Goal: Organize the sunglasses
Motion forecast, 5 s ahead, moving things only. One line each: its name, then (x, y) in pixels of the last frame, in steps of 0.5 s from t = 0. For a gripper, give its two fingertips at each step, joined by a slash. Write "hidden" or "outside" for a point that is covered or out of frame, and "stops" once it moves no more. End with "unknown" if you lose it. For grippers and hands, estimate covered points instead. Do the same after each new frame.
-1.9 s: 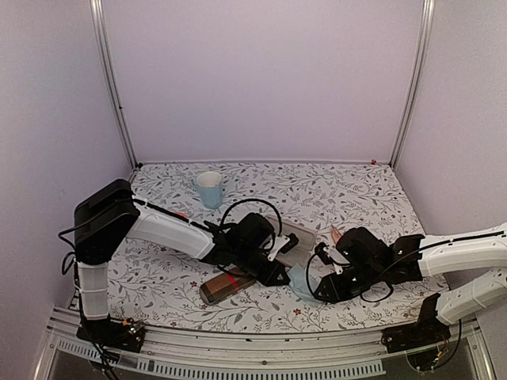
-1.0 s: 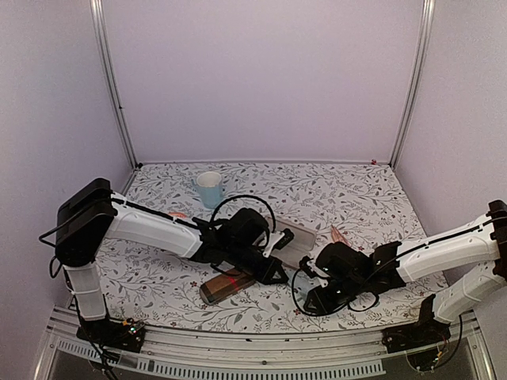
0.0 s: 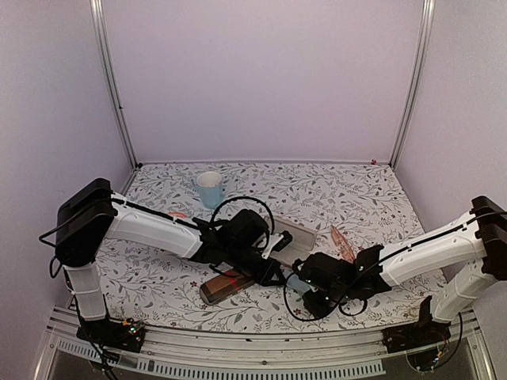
robot's left gripper: (284, 283)/(284, 283) (284, 283)/(284, 283) (278, 288)/(278, 288) (275, 284)/(275, 284) (271, 276)/(278, 281) (276, 277)/(282, 289) (279, 280)/(280, 297) (277, 284)/(277, 298) (277, 283)/(277, 291) (279, 289)/(279, 289) (280, 291)/(280, 291)

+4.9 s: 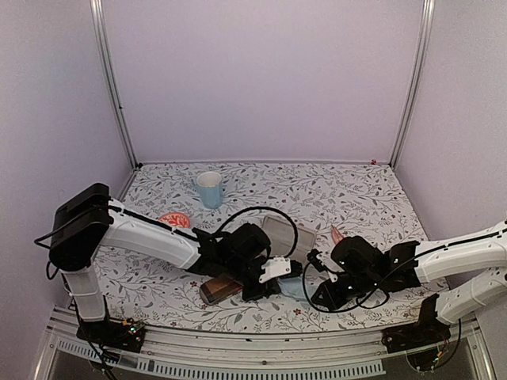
light blue cleaning cloth: (298, 289) (299, 290) (299, 291) (300, 292) (300, 293) (300, 293) (299, 291) (292, 293) (284, 294) (280, 295) (277, 296)
robot's left gripper: (279, 292)/(279, 292) (279, 281)/(280, 289) (280, 283)/(280, 293) (282, 287)/(280, 297) (286, 285)/(285, 293) (284, 290)/(284, 290) (281, 288)/(281, 288) (294, 285)/(294, 285) (277, 278)/(277, 278) (264, 291)/(264, 291) (257, 297)/(257, 297)
robot's right gripper: (312, 300)/(314, 299) (313, 299)/(316, 298) (314, 298)/(316, 296) (313, 300)/(316, 299) (312, 301)/(314, 300) (313, 302)/(315, 300) (313, 300)/(315, 299) (314, 291)/(317, 290) (315, 292)/(319, 290) (305, 293)/(311, 290) (294, 289)/(301, 286)

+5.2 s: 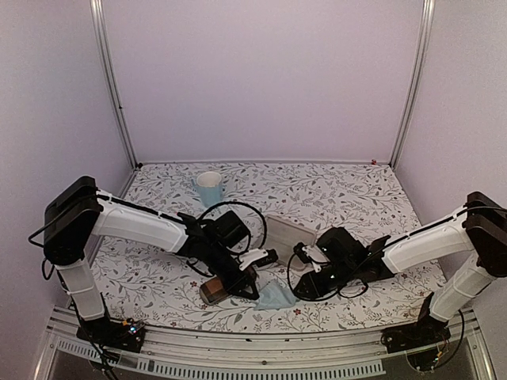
light blue cleaning cloth: (276, 297) (283, 296) (286, 296) (287, 297) (288, 298) (288, 294) (288, 290) (289, 281) (293, 288) (284, 311) (282, 313)
robot's left gripper: (257, 298)/(257, 298) (259, 298)/(259, 298) (274, 296)/(274, 296) (273, 298)/(273, 298) (269, 299)/(269, 299) (269, 299)/(269, 299) (269, 294)/(269, 294) (275, 273)/(275, 273) (277, 285)/(277, 285) (271, 303)/(272, 305) (270, 307)/(272, 311)
robot's right gripper: (294, 293)/(300, 290) (305, 289)/(306, 289) (316, 303)/(324, 302) (305, 285)/(314, 283) (293, 287)/(301, 284) (294, 286)/(295, 285) (300, 273)/(301, 273) (310, 266)/(310, 266) (312, 274)/(313, 273) (318, 293)/(318, 293) (316, 299)/(319, 297)

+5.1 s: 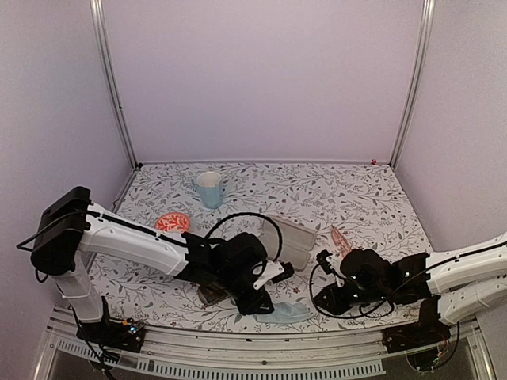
light blue cleaning cloth: (282, 313) (282, 313) (282, 313) (283, 313) (283, 313) (282, 313) (287, 307) (293, 301) (296, 300) stops
robot's left gripper: (269, 305)/(272, 311) (260, 300)/(266, 308) (260, 308)/(264, 313) (262, 311)/(262, 311) (263, 309)/(263, 309) (263, 309)/(263, 309) (263, 303)/(266, 307) (268, 286)/(272, 291) (285, 286)/(288, 291) (297, 288)/(299, 293) (299, 294)/(299, 294)
robot's right gripper: (313, 301)/(318, 299) (297, 304)/(307, 300) (293, 308)/(299, 305) (301, 295)/(301, 295) (295, 303)/(300, 301) (296, 304)/(297, 304) (302, 289)/(302, 289) (312, 286)/(313, 286) (316, 291)/(317, 290) stops

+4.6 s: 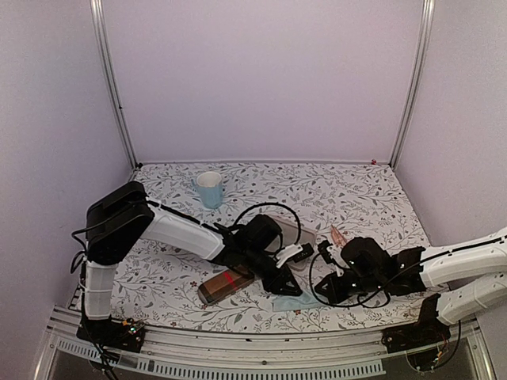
robot's left gripper: (298, 289)/(300, 293) (299, 293)/(299, 293) (300, 288)/(300, 288) (290, 290)/(290, 290) (287, 293)/(287, 293) (282, 300)/(282, 301) (277, 288)/(282, 292) (265, 299)/(273, 305) (269, 304)/(274, 307) (273, 307)/(273, 307) (276, 294)/(276, 294)
robot's right gripper: (316, 288)/(317, 288) (317, 287)/(318, 287) (313, 287)/(323, 283) (312, 288)/(322, 285) (305, 286)/(315, 283) (306, 288)/(312, 286) (309, 289)/(313, 287) (309, 289)/(313, 287) (309, 288)/(313, 287) stops

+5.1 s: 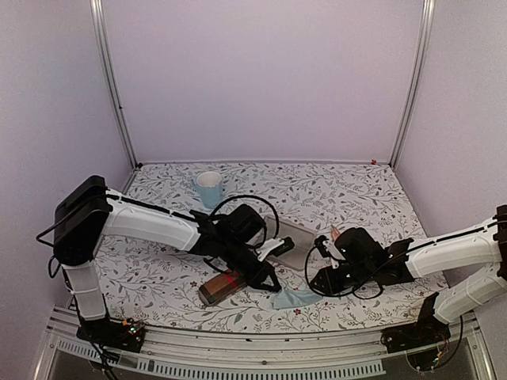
light blue cleaning cloth: (295, 298) (292, 303) (288, 308) (284, 311) (287, 303) (291, 294) (292, 297) (294, 300) stops
robot's left gripper: (278, 289)/(278, 289) (268, 310)/(268, 310) (264, 328)/(264, 328) (264, 326)/(264, 326) (264, 311)/(264, 311) (274, 293)/(274, 293) (273, 303)/(273, 303) (268, 315)/(268, 315) (272, 311)/(272, 311) (275, 305)/(275, 305) (276, 304)/(276, 304)
robot's right gripper: (311, 284)/(317, 282) (312, 283)/(319, 281) (305, 289)/(313, 286) (295, 297)/(304, 293) (297, 294)/(298, 293) (306, 285)/(308, 284) (311, 295)/(320, 292) (301, 287)/(310, 285) (305, 284)/(314, 280) (310, 310)/(319, 305) (304, 310)/(313, 305)

